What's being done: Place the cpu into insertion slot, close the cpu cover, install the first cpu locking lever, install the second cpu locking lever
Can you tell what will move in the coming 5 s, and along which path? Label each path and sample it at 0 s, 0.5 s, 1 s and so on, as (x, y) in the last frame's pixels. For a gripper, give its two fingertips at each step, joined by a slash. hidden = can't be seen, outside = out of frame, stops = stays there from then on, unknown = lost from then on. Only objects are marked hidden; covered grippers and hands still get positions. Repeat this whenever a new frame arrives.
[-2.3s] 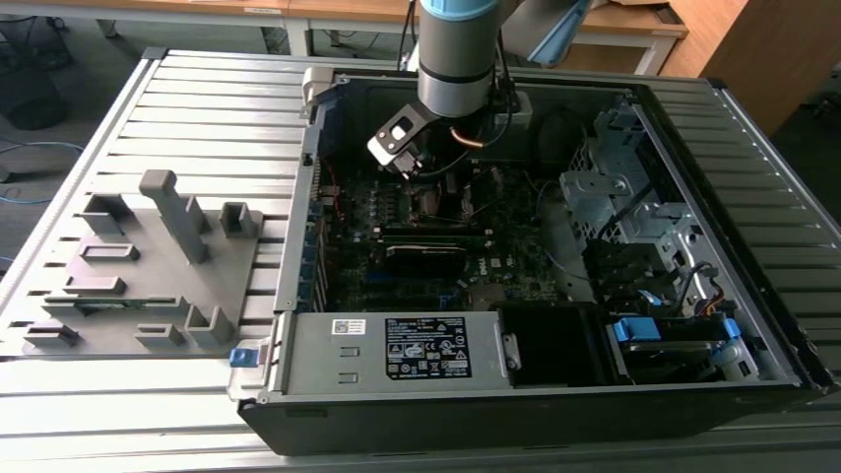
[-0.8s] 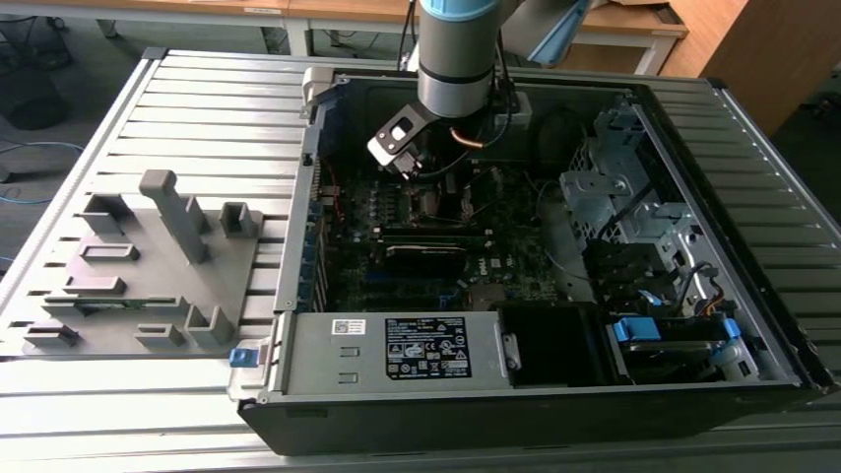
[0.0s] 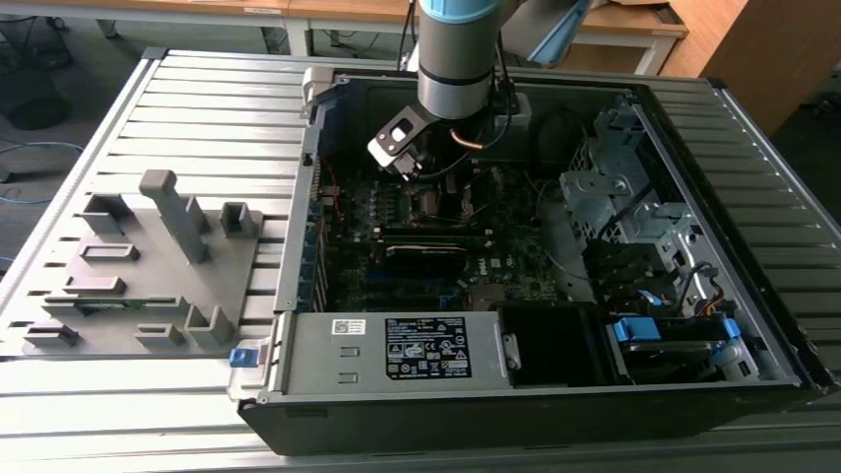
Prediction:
gripper: (447, 219)/(444, 193) (447, 218)/(444, 192) (448, 215)/(444, 188) (448, 213)/(445, 186) (448, 213)/(444, 186) (448, 211)/(445, 189) (447, 205)/(446, 196) stops

